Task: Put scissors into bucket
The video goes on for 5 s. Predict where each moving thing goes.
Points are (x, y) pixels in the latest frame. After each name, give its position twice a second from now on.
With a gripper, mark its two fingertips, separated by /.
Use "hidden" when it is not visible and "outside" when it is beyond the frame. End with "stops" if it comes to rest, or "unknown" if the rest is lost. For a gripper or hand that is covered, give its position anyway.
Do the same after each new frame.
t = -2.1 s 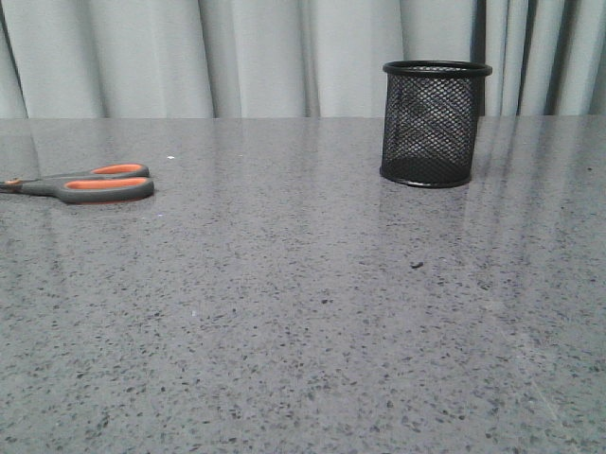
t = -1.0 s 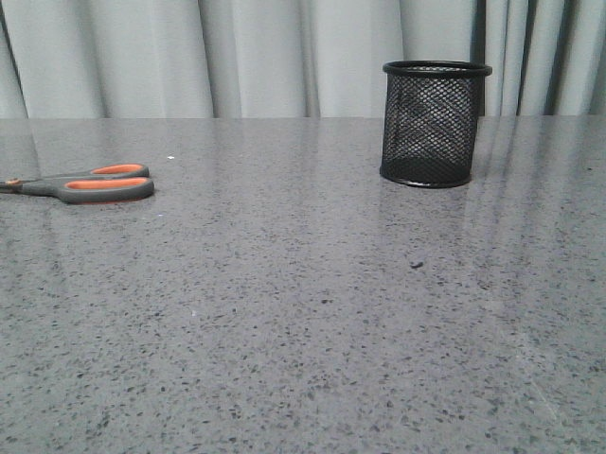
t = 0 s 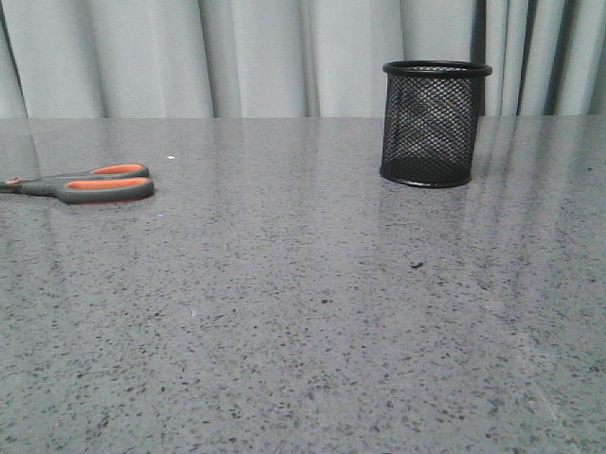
robot's left gripper: outside outside outside outside outside outside outside/(3, 89) (27, 115)/(3, 136) (42, 167)/(19, 187) (43, 173)/(20, 195) (36, 189)/(21, 200)

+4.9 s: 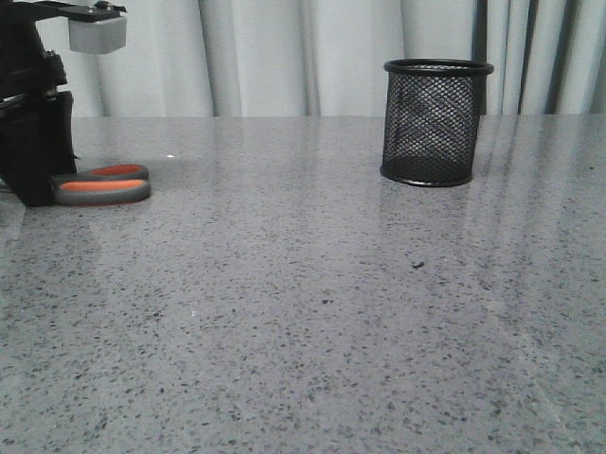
grey and orange scissors: (45, 186) (57, 187) hidden hidden hidden hidden hidden hidden hidden hidden (471, 43)
robot's left gripper: (41, 183)/(20, 199) (42, 183)/(32, 191) outside outside outside stops

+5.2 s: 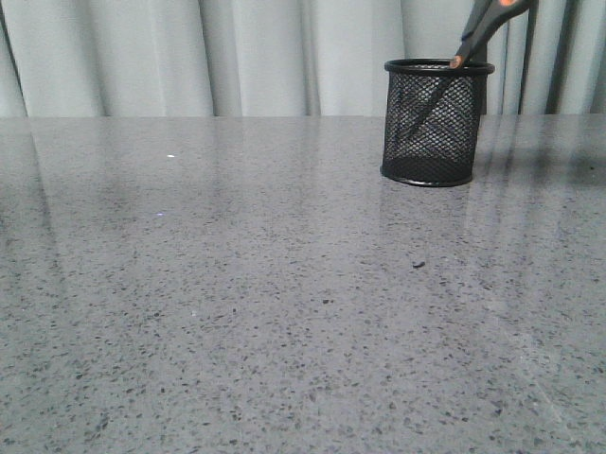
grey and orange scissors: (471, 43) (470, 61) (471, 69) stops

